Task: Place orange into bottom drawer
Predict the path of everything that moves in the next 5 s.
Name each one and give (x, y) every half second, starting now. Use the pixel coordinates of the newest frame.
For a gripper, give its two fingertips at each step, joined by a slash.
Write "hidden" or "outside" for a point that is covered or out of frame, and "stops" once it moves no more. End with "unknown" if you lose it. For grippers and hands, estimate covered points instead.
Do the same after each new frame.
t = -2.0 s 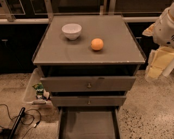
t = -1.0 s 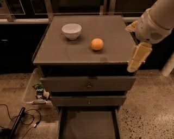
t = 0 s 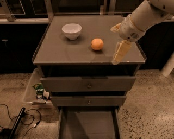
robot gripper: (111, 30)/(115, 63) (108, 31)/(111, 60) (105, 32)/(107, 58) (102, 33)/(103, 55) (100, 32)/(100, 54) (96, 33)/(96, 53) (94, 35)/(94, 52) (93, 39)/(93, 49) (92, 39)/(93, 49) (93, 39)/(93, 48) (95, 39)/(95, 49)

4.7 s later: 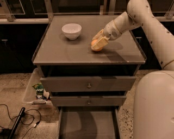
orange: (97, 45) (101, 45) (106, 48) (110, 56) (111, 71) (113, 81) (111, 90) (109, 104) (107, 109) (106, 109) (102, 113)
robot gripper: (92, 39)/(93, 48) (96, 39)/(97, 49) (101, 41)/(102, 52) (105, 49)/(106, 61) (107, 64)/(107, 76) (108, 73)/(108, 86) (107, 83)/(107, 95) (105, 97)/(104, 109) (104, 102)/(103, 114) (103, 103)/(102, 114) (99, 107)/(99, 117)

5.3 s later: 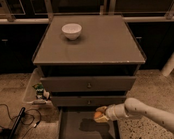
orange: (99, 116) (96, 119) (95, 121) (95, 120) (96, 120) (96, 120) (95, 120) (93, 120) stops
robot gripper: (96, 110)/(95, 120) (94, 113)/(92, 123) (93, 115)/(91, 125) (94, 115)/(92, 124) (95, 115)/(92, 124) (95, 115)/(92, 123) (94, 115)/(91, 123) (92, 116)/(90, 124) (92, 116)/(90, 124) (94, 114)/(90, 127) (96, 112)/(90, 129)

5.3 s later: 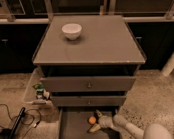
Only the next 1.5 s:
robot gripper: (97, 110)/(90, 131) (105, 109)/(97, 130) (119, 108)/(108, 128) (131, 108)/(116, 127)

